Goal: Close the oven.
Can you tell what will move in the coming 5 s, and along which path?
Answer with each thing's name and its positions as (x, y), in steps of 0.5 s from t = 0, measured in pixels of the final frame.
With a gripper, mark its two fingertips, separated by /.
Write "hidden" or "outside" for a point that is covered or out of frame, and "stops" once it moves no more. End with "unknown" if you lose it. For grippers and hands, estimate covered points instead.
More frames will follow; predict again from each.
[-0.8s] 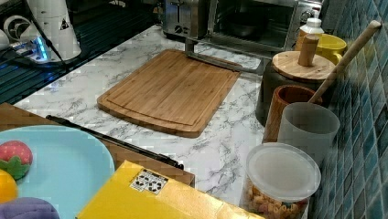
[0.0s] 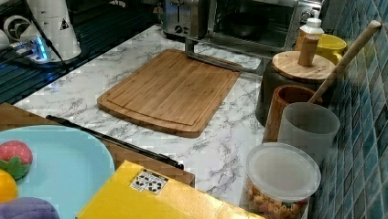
toaster oven glass door: (233, 51) (233, 51) (233, 51) (233, 51) (233, 51) (233, 51) (233, 51) (233, 50) (234, 48) (239, 38) (244, 28)
black robot gripper: outside outside outside (211, 46)/(226, 48) (208, 57)/(221, 56) (209, 62)/(219, 60) (211, 63)/(217, 61) (211, 60)/(216, 59) (210, 58)/(216, 56) (219, 38)/(224, 36) (233, 16)/(236, 15)

